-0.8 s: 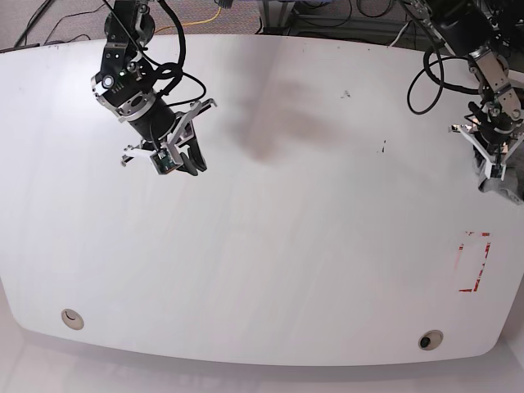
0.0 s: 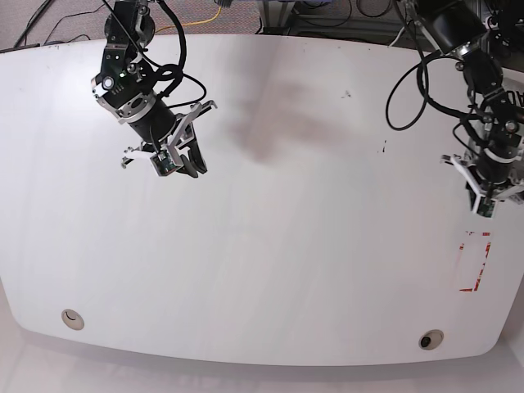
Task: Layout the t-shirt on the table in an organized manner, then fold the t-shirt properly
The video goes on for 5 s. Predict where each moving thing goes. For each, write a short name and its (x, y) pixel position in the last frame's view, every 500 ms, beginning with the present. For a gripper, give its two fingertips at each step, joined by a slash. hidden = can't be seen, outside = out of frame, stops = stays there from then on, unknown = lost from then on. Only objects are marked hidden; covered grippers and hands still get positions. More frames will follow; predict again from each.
grey t-shirt: (502, 142) (501, 142) (501, 140) (501, 134) (502, 127) stops
robot's left gripper: (480, 213)/(480, 213) outside outside outside outside outside (476, 231)/(476, 231) (379, 233)/(379, 233) (350, 175)/(350, 175) (358, 110)/(358, 110) (361, 45)/(361, 44)
robot's right gripper: (202, 174)/(196, 177) (202, 172)/(196, 176) (206, 170)/(200, 174) (206, 170)/(200, 174) (206, 170)/(201, 173) (205, 172)/(199, 175) (180, 201)/(174, 205) (153, 197)/(147, 200) (151, 142)/(145, 144) (140, 94)/(134, 95) (144, 48)/(139, 49)

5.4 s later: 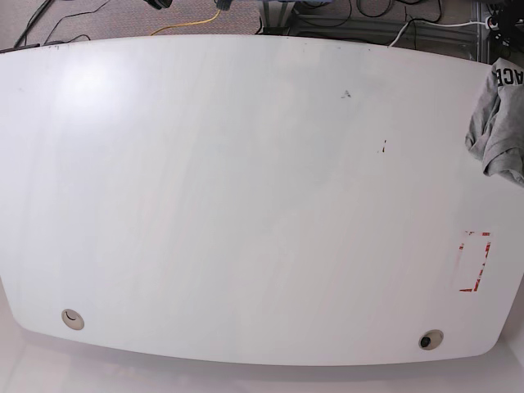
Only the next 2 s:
robot's right gripper: (165, 7)/(160, 8) outside outside outside outside

